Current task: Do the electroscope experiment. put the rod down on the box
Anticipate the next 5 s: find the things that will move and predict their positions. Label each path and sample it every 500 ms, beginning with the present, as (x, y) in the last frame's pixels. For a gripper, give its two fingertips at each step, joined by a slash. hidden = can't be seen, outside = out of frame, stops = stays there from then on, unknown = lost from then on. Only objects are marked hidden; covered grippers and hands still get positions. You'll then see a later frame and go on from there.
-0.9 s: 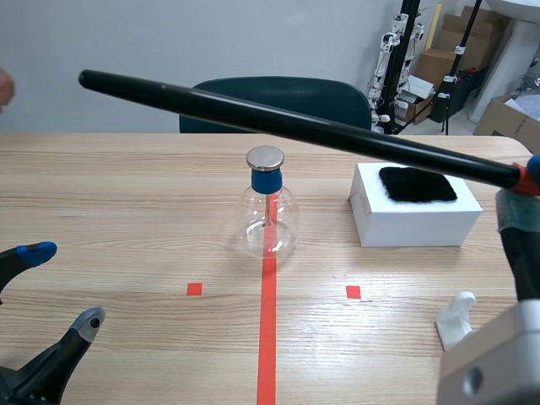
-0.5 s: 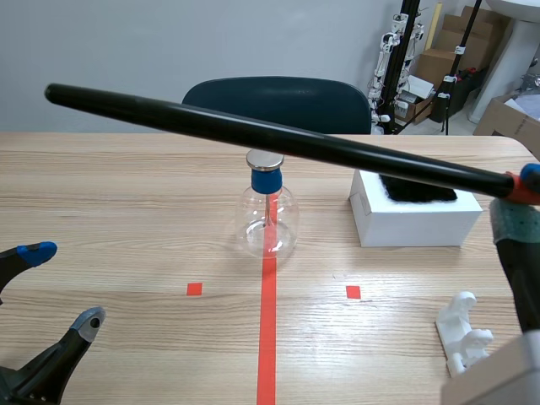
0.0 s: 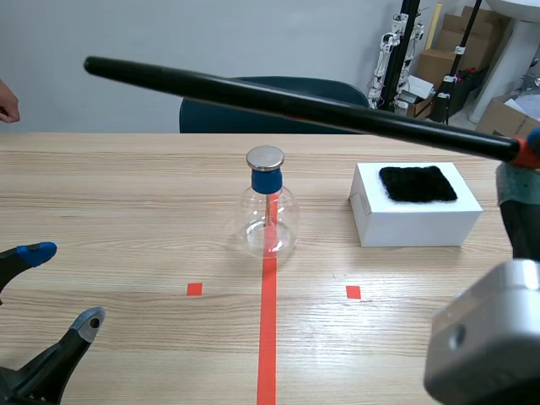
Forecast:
black rod with red tape band: (411, 130) (394, 215) (373, 254) (361, 267) (360, 295) (362, 305) (359, 312) (354, 320) (348, 327) stops
robot's right gripper: (511, 176)/(527, 159) (456, 246)/(460, 233) (422, 275)/(422, 264) (409, 285)/(407, 274) (418, 302)/(417, 291) (411, 303)/(409, 293) (414, 333)/(412, 324) (400, 331)/(398, 322) (401, 338)/(396, 318) (395, 346)/(394, 281) (385, 347)/(387, 272)

